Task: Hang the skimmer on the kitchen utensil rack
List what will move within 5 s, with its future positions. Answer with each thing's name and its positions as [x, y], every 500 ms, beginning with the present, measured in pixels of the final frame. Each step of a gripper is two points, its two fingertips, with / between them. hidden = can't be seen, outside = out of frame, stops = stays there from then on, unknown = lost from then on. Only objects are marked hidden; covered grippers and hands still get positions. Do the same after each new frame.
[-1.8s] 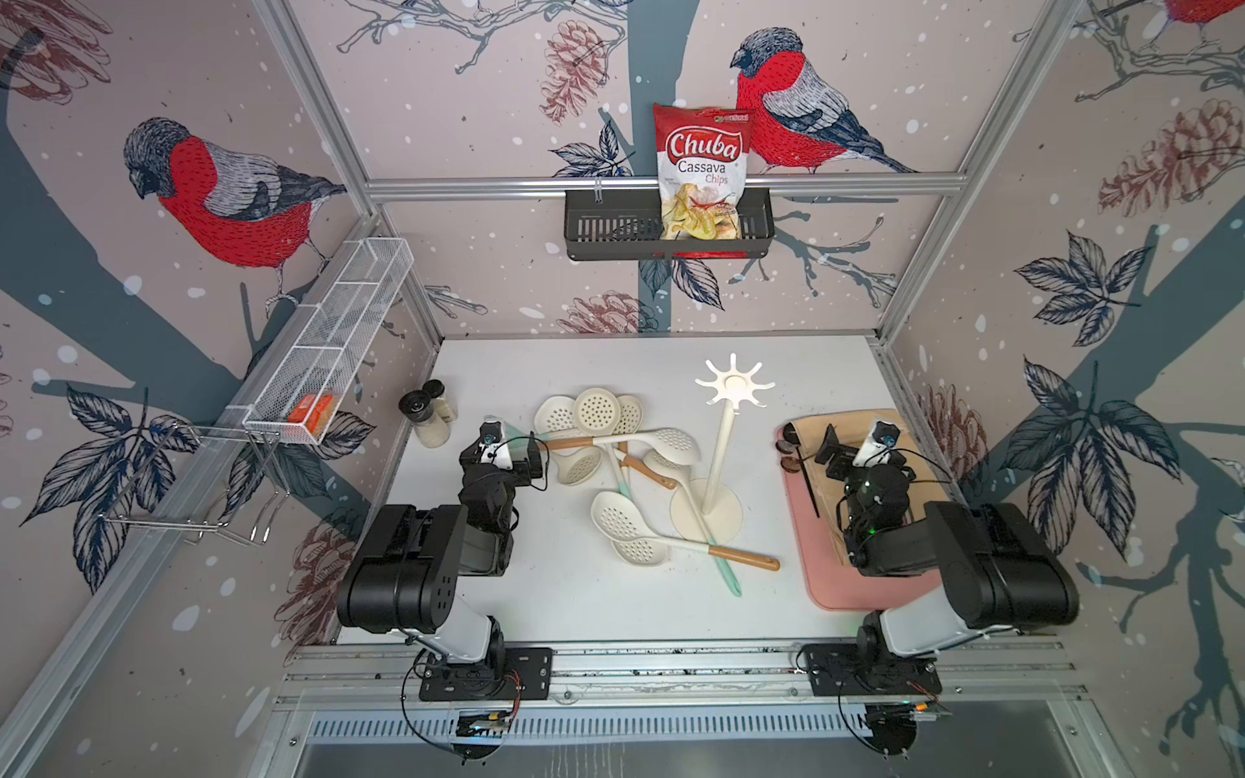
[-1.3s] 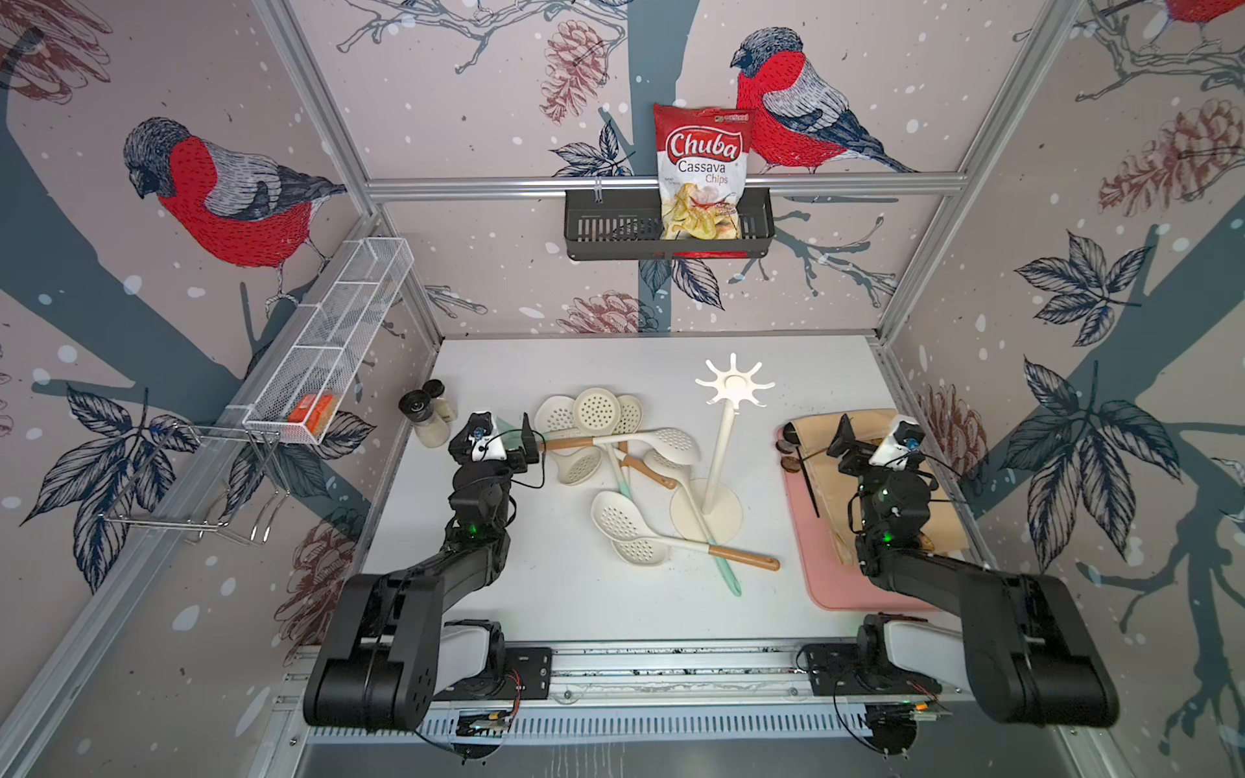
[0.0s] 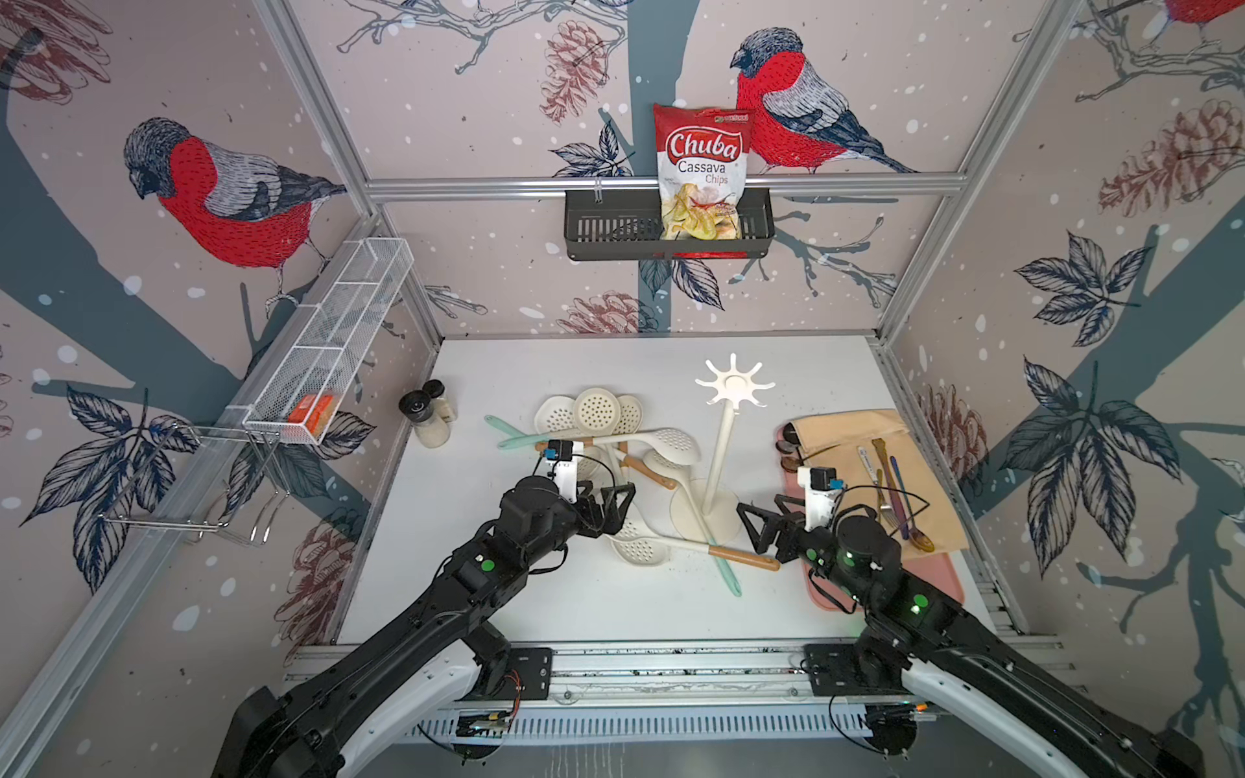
cream utensil rack: [718, 459] [718, 459] [738, 453] [758, 446] [757, 429] [741, 406] [724, 383] [709, 377] [694, 384] stops
mint-handled skimmer: [691, 512] [691, 512] [696, 512] [702, 512] [710, 504] [719, 491] [728, 478] stops
wooden-handled skimmer: [677, 537] [677, 537] [682, 536] [687, 535] [694, 531] [702, 526] [711, 520] stops
wooden-handled skimmer: [624, 443] [624, 443] [624, 443] [624, 443] [622, 443] [617, 443] [613, 443] [602, 447] [588, 452] stops
robot's left gripper: [593, 484]/[633, 488] [612, 481]/[650, 487] [616, 483]/[651, 489] [621, 480]/[652, 485] [631, 457]/[669, 464] [622, 440]/[662, 442] [592, 447]/[632, 445] [575, 452]/[617, 447] [596, 468]/[638, 474] [674, 465]/[709, 487] [725, 458]/[748, 488]
robot's right gripper: [739, 506]/[775, 498] [715, 493]/[748, 472] [702, 467]/[721, 454] [719, 453]/[726, 448] [792, 428]/[801, 429] [776, 390]/[786, 389] [732, 368]/[740, 365] [684, 384]/[692, 380] [718, 380]/[762, 377] [798, 451]/[836, 474] [831, 466]/[861, 497]

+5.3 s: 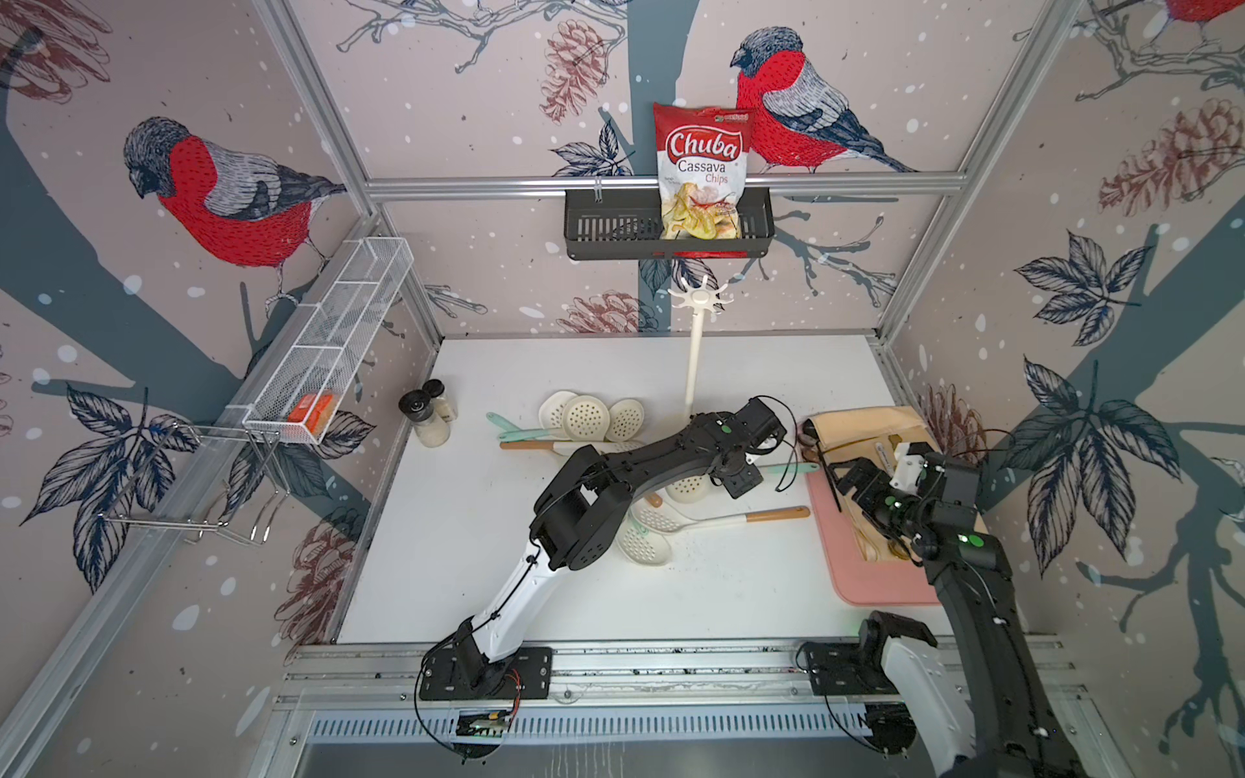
mint-handled skimmer: [735, 473] [729, 466] [722, 460] [716, 453] [721, 448] [730, 451] [722, 453] [708, 452] stops
robot's left gripper: [725, 455]/[745, 484] [721, 461]/[736, 484] [739, 462]/[740, 463] [725, 457]/[728, 460] [728, 458]/[731, 460] [736, 470]/[738, 473] [713, 411]/[759, 444] [711, 422]/[735, 440] [694, 428]/[700, 432] [718, 426]/[722, 430] [722, 426]/[726, 430]
robot's right gripper: [830, 468]/[859, 498] [826, 474]/[853, 504] [831, 469]/[857, 504] [821, 447]/[840, 472] [779, 398]/[776, 389] [766, 361]/[763, 357] [753, 354]/[756, 355] [754, 367]/[759, 369] [789, 355]/[815, 365] [736, 393]/[731, 370] [703, 394]/[705, 381]

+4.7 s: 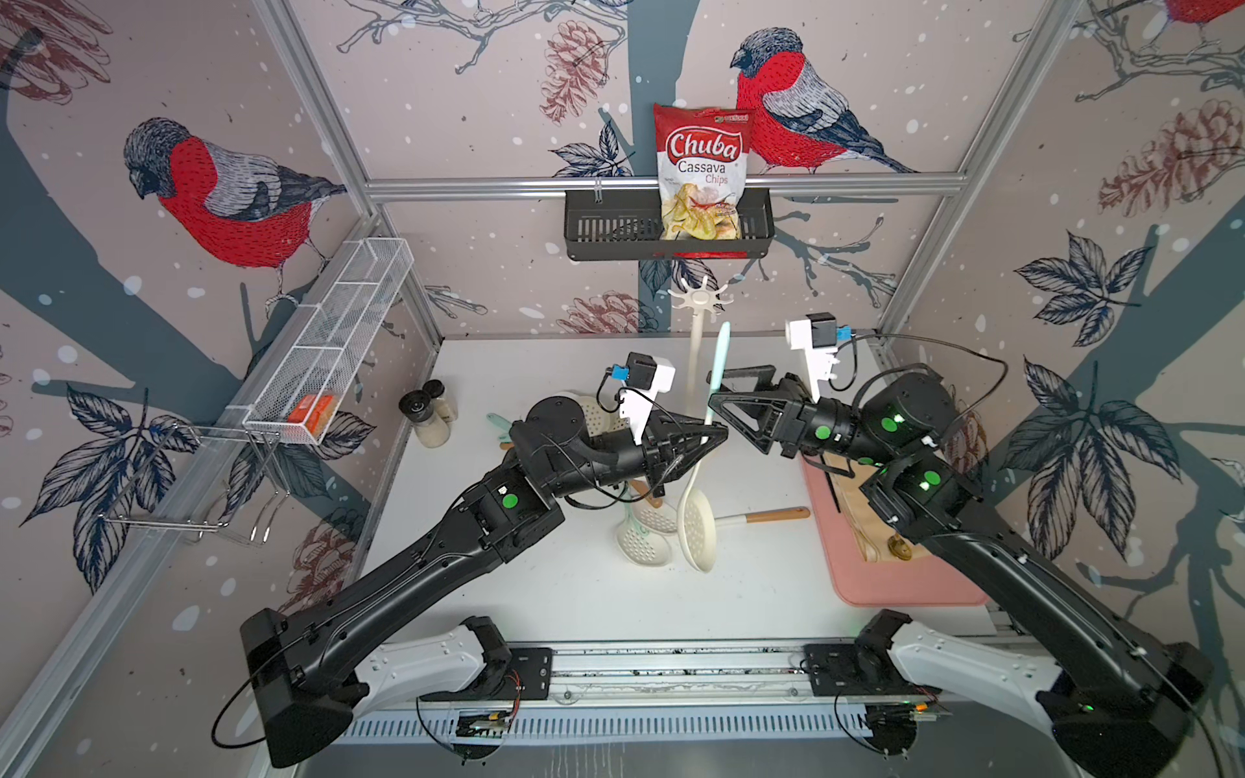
mint-handled skimmer: [702, 451] [702, 445] [735, 440] [768, 435] [789, 424] [790, 400] [786, 389] [778, 389] [767, 389] [754, 391] [720, 380]
robot's left gripper: [722, 428]/[725, 432] [720, 422]/[723, 426] [717, 423]/[722, 427] [690, 407]/[726, 439] [648, 399]/[697, 416] [643, 354]/[683, 358] [645, 311]/[682, 312] [656, 310]/[688, 309] [665, 313]/[689, 314] [672, 312]/[690, 313] [632, 330]/[673, 335]
robot's right gripper: [712, 397]/[710, 376] [703, 392]/[708, 380] [694, 391]/[701, 382] [735, 374]/[740, 371] [781, 376]/[789, 374] [760, 350]/[768, 346] [746, 349]/[752, 344] [742, 347]/[748, 343] [728, 350]/[733, 346] [727, 357]/[733, 352] [729, 356]/[771, 328]

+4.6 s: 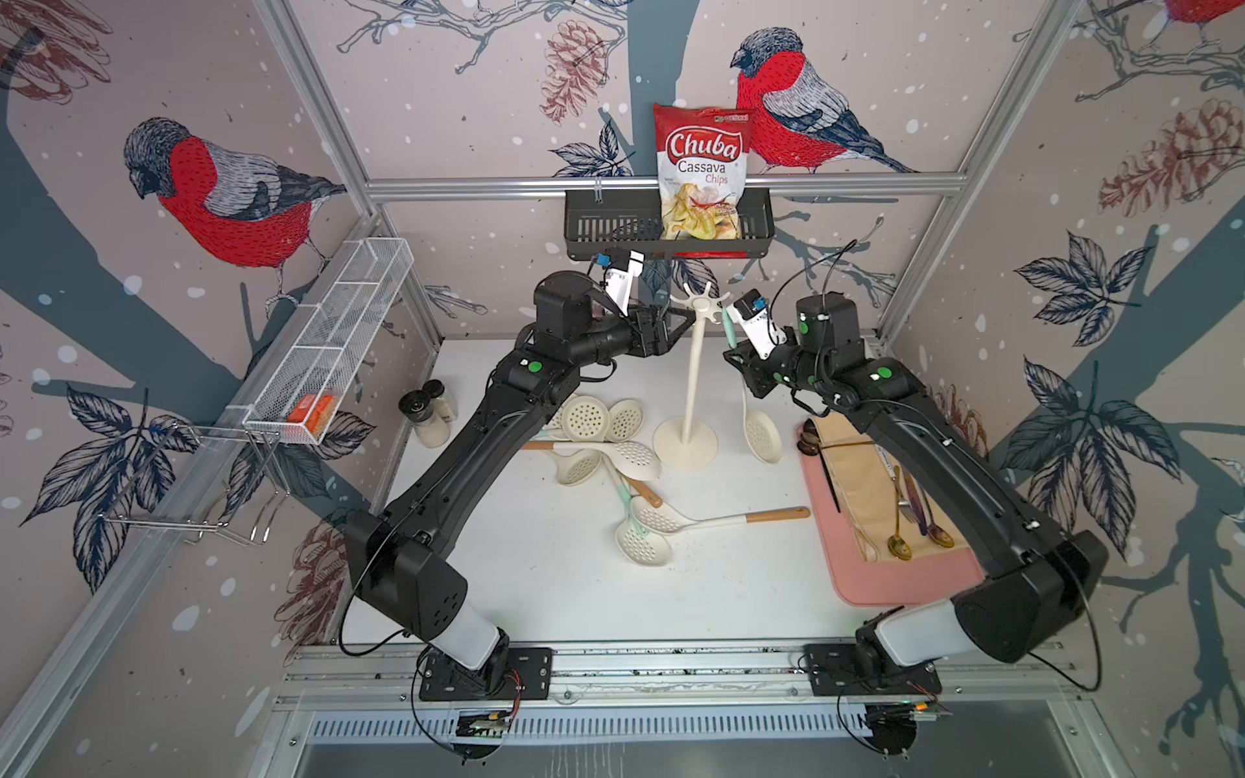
mint-handled skimmer: [751, 391] [712, 377] stops
mint-handled skimmer: [605, 459] [605, 459] [605, 459] [605, 459] [605, 459] [605, 459] [599, 465] [587, 474] stops
robot's left gripper: [667, 315]/[694, 316] [619, 343]/[660, 347] [571, 451]/[605, 446] [527, 437]/[548, 421] [532, 433]/[551, 419] [534, 440]/[554, 426] [539, 440]/[555, 428] [545, 419]/[546, 418] [537, 396]/[549, 388] [532, 410]/[548, 399] [529, 420]/[543, 410]
robot's right gripper: [724, 357]/[730, 352] [737, 357]/[782, 333] [714, 473]/[756, 463] [674, 491]/[703, 488] [687, 490]/[711, 489] [695, 490]/[720, 489] [695, 491]/[719, 490] [700, 490]/[721, 489] [715, 481]/[743, 482] [700, 485]/[726, 483] [692, 491]/[716, 488]

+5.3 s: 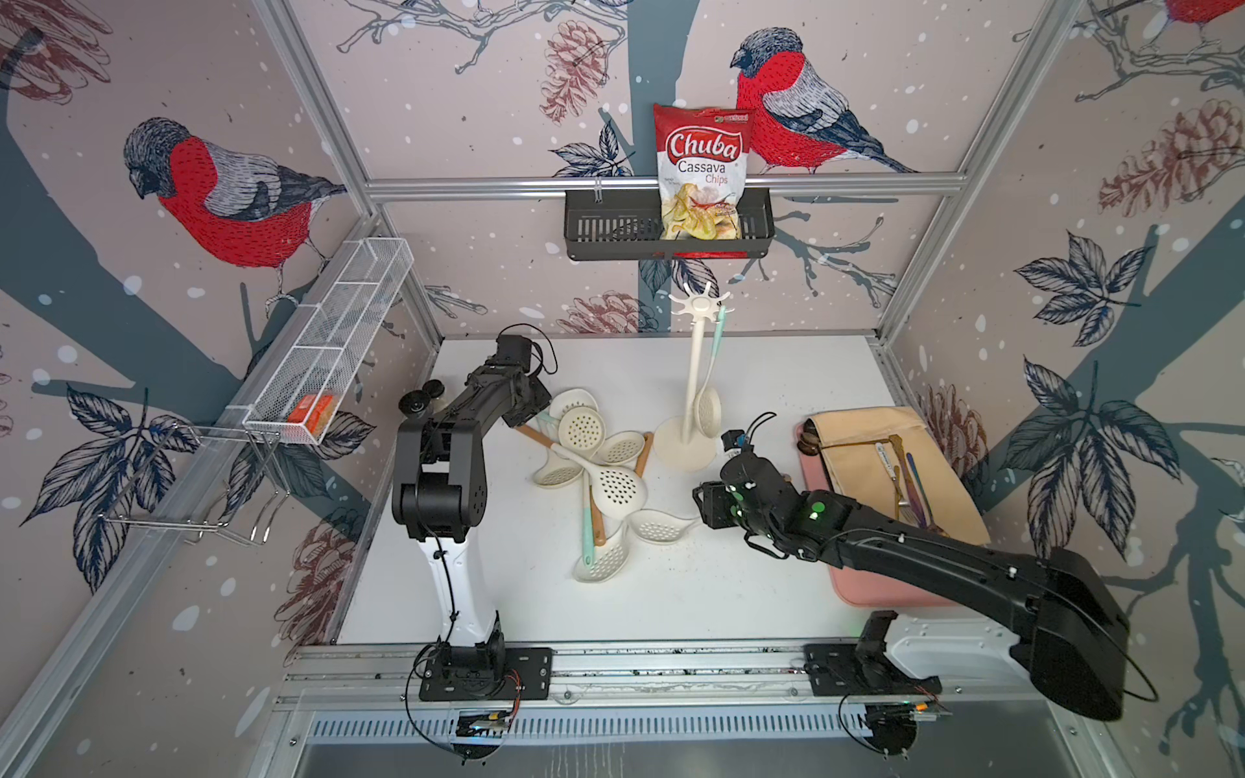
mint-handled skimmer: [580, 434] [574, 430] [572, 432] [570, 435] [574, 418] [582, 402] [608, 414] [642, 445] [660, 451] [681, 449] [761, 455]
robot's left gripper: [526, 414]/[539, 404] [526, 419]/[544, 406] [527, 429]/[542, 418] [539, 415]/[541, 414] [545, 383]/[549, 380] [561, 337]/[564, 336] [585, 347]/[589, 347] [619, 372]/[622, 373] [636, 377]/[640, 378] [637, 378]/[655, 383] [628, 372]/[670, 387]
robot's right gripper: [694, 493]/[717, 491] [696, 495]/[718, 493] [696, 496]/[718, 494] [703, 491]/[724, 489] [714, 487]/[735, 487] [737, 465]/[770, 468] [678, 441]/[708, 426] [622, 415]/[649, 399] [624, 401]/[644, 390] [647, 401]/[654, 397] [741, 403]/[748, 400]

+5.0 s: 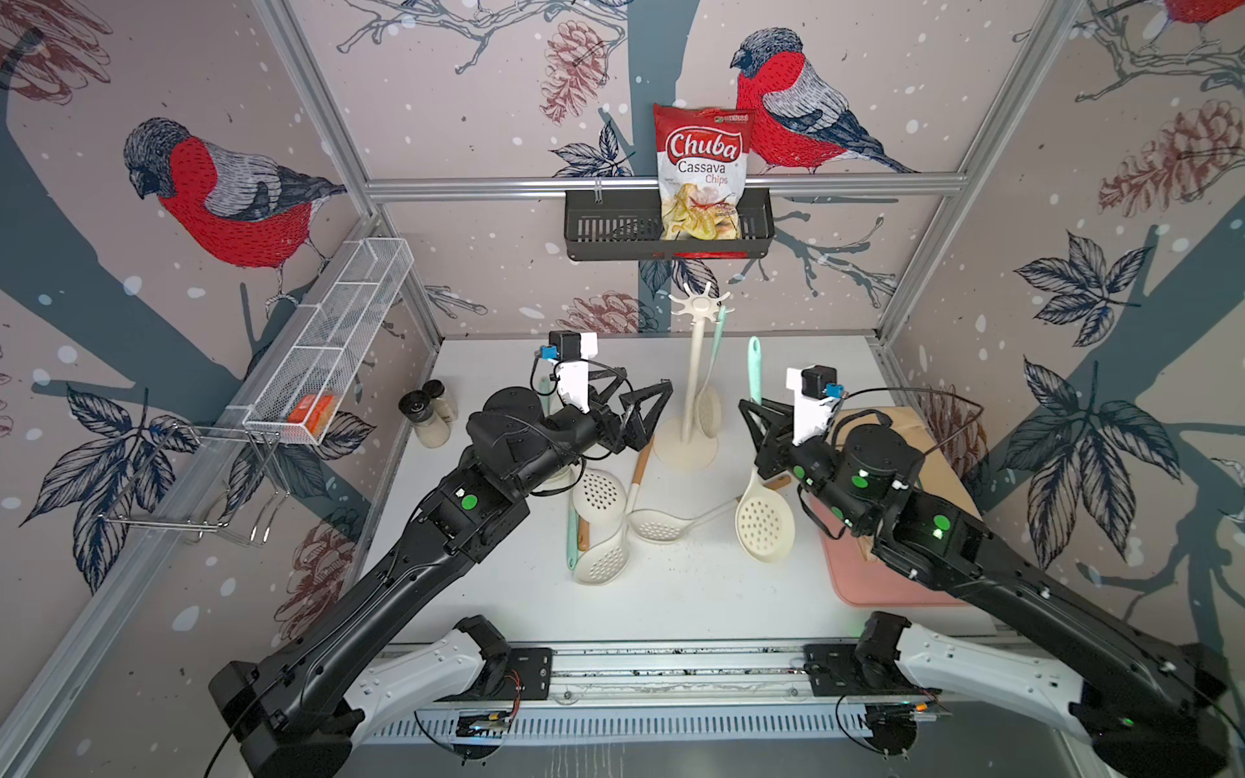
mint-handled skimmer: [712, 377] [712, 377] [712, 377] [712, 377] [712, 377] [712, 377] [712, 377] [712, 377] [712, 377] [712, 361] [716, 340]
mint-handled skimmer: [761, 455] [782, 443] [766, 424] [759, 422] [746, 417] [717, 396] [708, 389] [708, 389] [708, 389] [713, 376] [712, 346]
robot's left gripper: [628, 372]/[670, 387] [651, 384]/[696, 400] [659, 373]/[701, 385] [661, 379]/[701, 391] [653, 383]/[693, 394] [660, 359]/[690, 372] [684, 353]/[702, 366] [694, 364]/[705, 373] [700, 358]/[710, 366] [704, 351]/[708, 354] [695, 330]/[704, 333]
robot's right gripper: [741, 403]/[749, 400] [750, 392]/[757, 389] [732, 374]/[739, 371] [725, 378]/[732, 374] [717, 376]/[725, 373] [751, 394]/[791, 382] [763, 407]/[800, 397] [764, 413]/[800, 402] [766, 416]/[801, 406] [770, 416]/[806, 406] [777, 425]/[815, 417]

